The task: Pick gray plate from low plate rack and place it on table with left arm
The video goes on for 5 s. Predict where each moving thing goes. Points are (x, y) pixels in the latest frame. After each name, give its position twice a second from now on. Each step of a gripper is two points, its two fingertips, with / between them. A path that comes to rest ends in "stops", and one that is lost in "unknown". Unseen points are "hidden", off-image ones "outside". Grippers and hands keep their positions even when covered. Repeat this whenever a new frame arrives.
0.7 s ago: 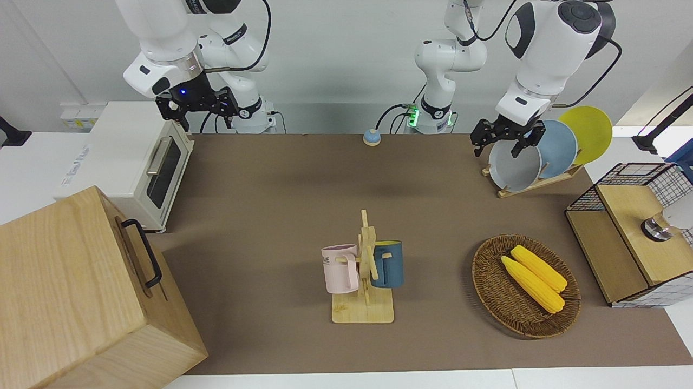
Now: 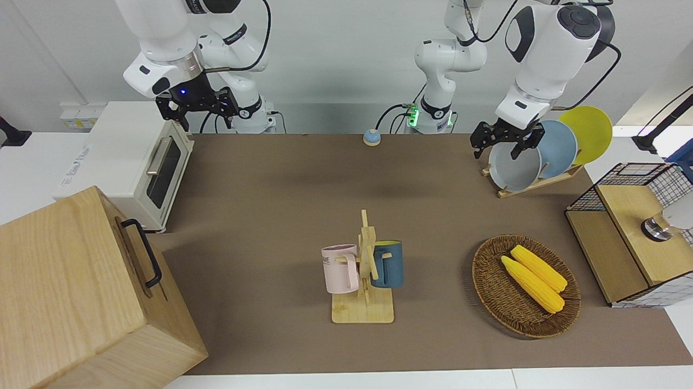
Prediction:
gray plate: (514, 163) (514, 163) (514, 163) (514, 163) (514, 163) (514, 163) (513, 163) (513, 162) (516, 159) (520, 155) (528, 142)
right gripper: (476, 158)/(513, 159) (493, 153)/(520, 156) (511, 148)/(526, 152) (521, 145)/(529, 151) (519, 148)/(525, 154) (517, 150)/(522, 157) (517, 152)/(519, 159) (519, 154)/(520, 158) (523, 151)/(525, 154) (528, 146)/(530, 149) (537, 132)/(539, 135)

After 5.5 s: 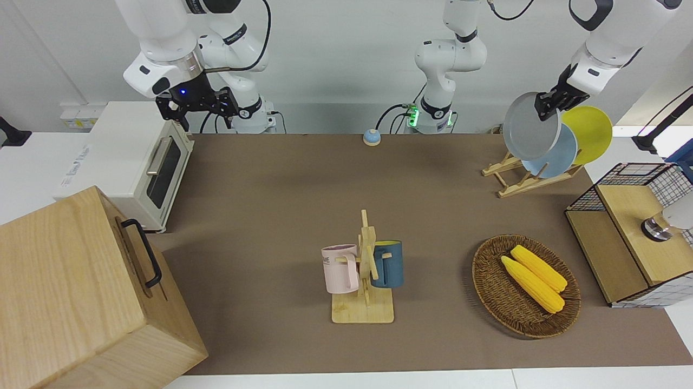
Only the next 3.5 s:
gray plate: (532, 126) (497, 140) (463, 155) (444, 166) (429, 182) (426, 190) (429, 196) (430, 202)
right gripper: (539, 117)/(541, 120) (506, 132)/(508, 136) (474, 147)/(475, 151) (455, 161)/(456, 165) (439, 176)/(440, 180) (435, 180)/(436, 186) (436, 180)/(436, 187) (453, 176)/(454, 184)

